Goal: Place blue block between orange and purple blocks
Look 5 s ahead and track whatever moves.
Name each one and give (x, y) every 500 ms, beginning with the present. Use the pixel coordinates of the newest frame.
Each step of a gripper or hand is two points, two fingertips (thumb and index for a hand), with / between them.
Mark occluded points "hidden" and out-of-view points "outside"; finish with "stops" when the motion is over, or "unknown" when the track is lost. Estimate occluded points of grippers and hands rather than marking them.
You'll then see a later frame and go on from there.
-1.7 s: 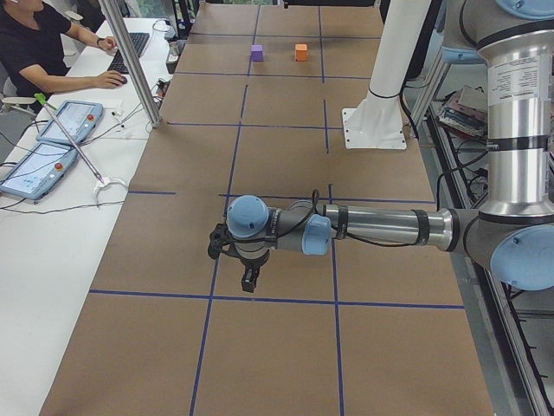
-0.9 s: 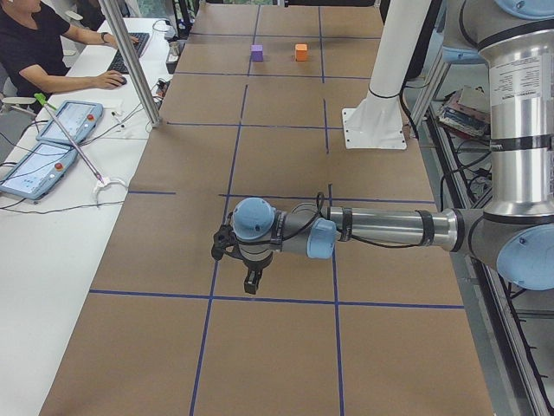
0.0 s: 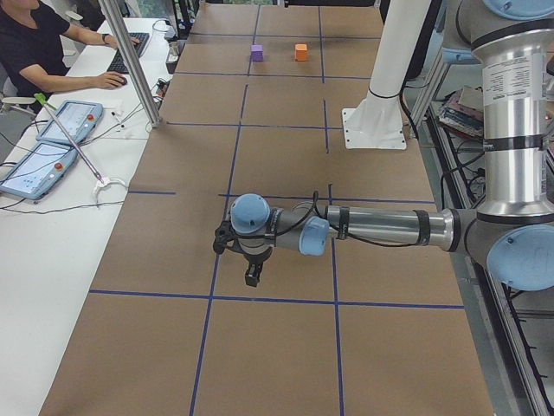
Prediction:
light blue block: hidden hidden (266, 218) (265, 216) (265, 214) (266, 180) (268, 134) (270, 120) (273, 120) (273, 120) hidden
left gripper: (251, 286)/(255, 276) (257, 258)/(260, 245) (262, 230)/(265, 213) (264, 226)/(266, 212) (265, 222)/(266, 210) (267, 187)/(268, 178) (269, 140)/(269, 132) (270, 126)/(271, 119) (271, 126)/(273, 119) (260, 126)/(261, 120) (251, 148)/(253, 140)
right gripper: outside outside outside outside outside outside (287, 11)/(287, 8) (281, 17)/(281, 13) (274, 24)/(274, 20) (266, 49)/(266, 45) (266, 80)/(266, 74)
human hand on the left: (129, 46)/(139, 42) (129, 46)/(139, 42) (129, 46)/(139, 42) (129, 46)/(139, 42) (129, 46)/(139, 42) (129, 46)/(139, 42) (129, 46)/(139, 42) (122, 51)/(132, 48) (113, 59)/(122, 57) stops

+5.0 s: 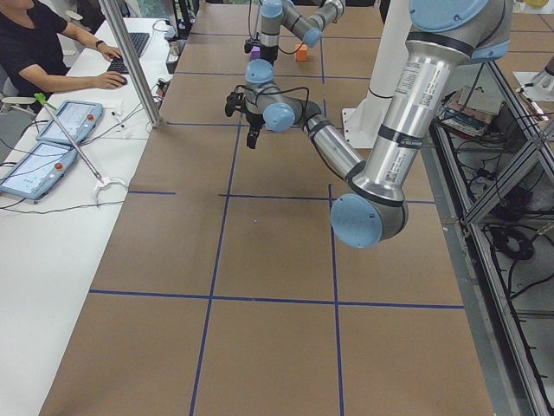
light blue block: hidden hidden hidden hidden hidden (270, 61) (276, 49) (278, 51) stops
left gripper: (251, 148)/(253, 140) (252, 154)/(253, 146) (252, 159)/(254, 151) stops
right gripper: (266, 80)/(266, 74) (268, 97)/(268, 90) (271, 114)/(271, 106) (272, 113)/(272, 105) (270, 88)/(270, 81) (270, 64)/(270, 58) (276, 52)/(276, 47) stops

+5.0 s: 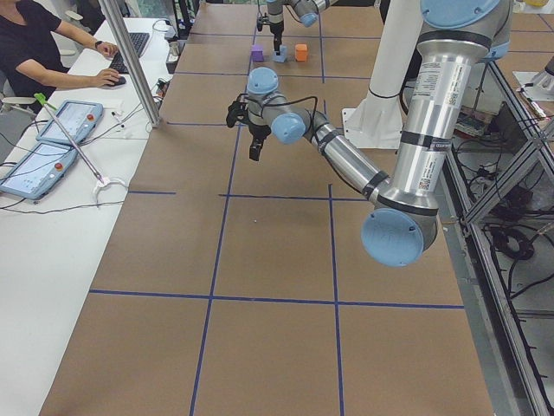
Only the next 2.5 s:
left gripper: (254, 160)/(255, 153) (251, 179)/(254, 171) (232, 243)/(237, 235) (232, 276)/(237, 268) (240, 295)/(244, 286) (248, 310)/(250, 301)
right gripper: (278, 55)/(278, 49) (277, 33)/(277, 27) outside outside outside outside
human hand on the left: (109, 57)/(115, 54) (89, 54)/(95, 56) outside outside outside outside
human hand on the right: (113, 72)/(121, 76) (86, 58)/(93, 55) outside outside outside outside

